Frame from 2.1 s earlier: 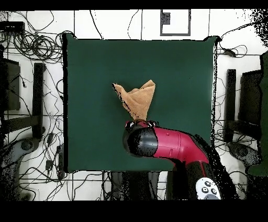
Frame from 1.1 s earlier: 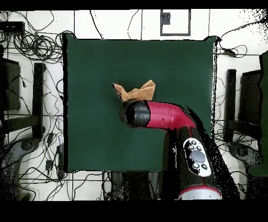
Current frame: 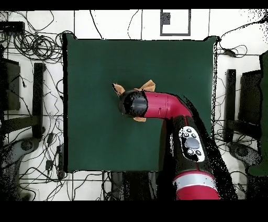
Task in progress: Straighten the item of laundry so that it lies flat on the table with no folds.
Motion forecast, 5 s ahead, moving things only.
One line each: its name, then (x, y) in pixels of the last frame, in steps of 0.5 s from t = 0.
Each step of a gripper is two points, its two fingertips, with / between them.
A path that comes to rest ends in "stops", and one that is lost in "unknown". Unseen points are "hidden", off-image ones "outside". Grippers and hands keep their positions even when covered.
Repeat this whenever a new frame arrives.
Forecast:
gripper: (130, 96)/(139, 95) (122, 98)/(130, 97) (121, 98)/(130, 97) (125, 97)/(133, 96) (127, 96)/(136, 95) (128, 96)/(137, 95) (130, 96)/(139, 95) (131, 94)/(140, 93) (131, 93)/(139, 93) (130, 95)/(138, 94) (127, 95)/(135, 95)

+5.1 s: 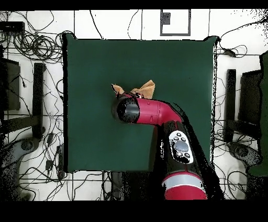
gripper: (127, 95)/(135, 95) (127, 94)/(135, 93) (129, 94)/(129, 94) (127, 93)/(127, 93) (128, 93)/(128, 93) (133, 94)/(133, 94) (144, 99)/(144, 99) (149, 112)/(149, 112) (152, 115)/(152, 115) (155, 115)/(155, 115) (156, 113)/(156, 113)

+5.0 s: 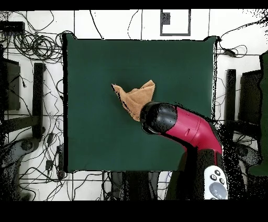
gripper: (155, 113)/(155, 113) (155, 112)/(155, 112) (157, 108)/(157, 108) (158, 103)/(158, 103) (149, 95)/(149, 95) (142, 97)/(142, 97) (139, 101)/(139, 101) (136, 107)/(136, 107) (134, 111)/(134, 111) stops

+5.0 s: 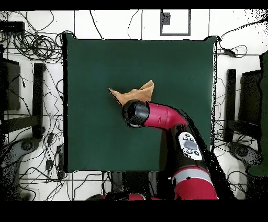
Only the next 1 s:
gripper: (134, 112)/(134, 112) (136, 106)/(136, 106) (137, 103)/(137, 103)

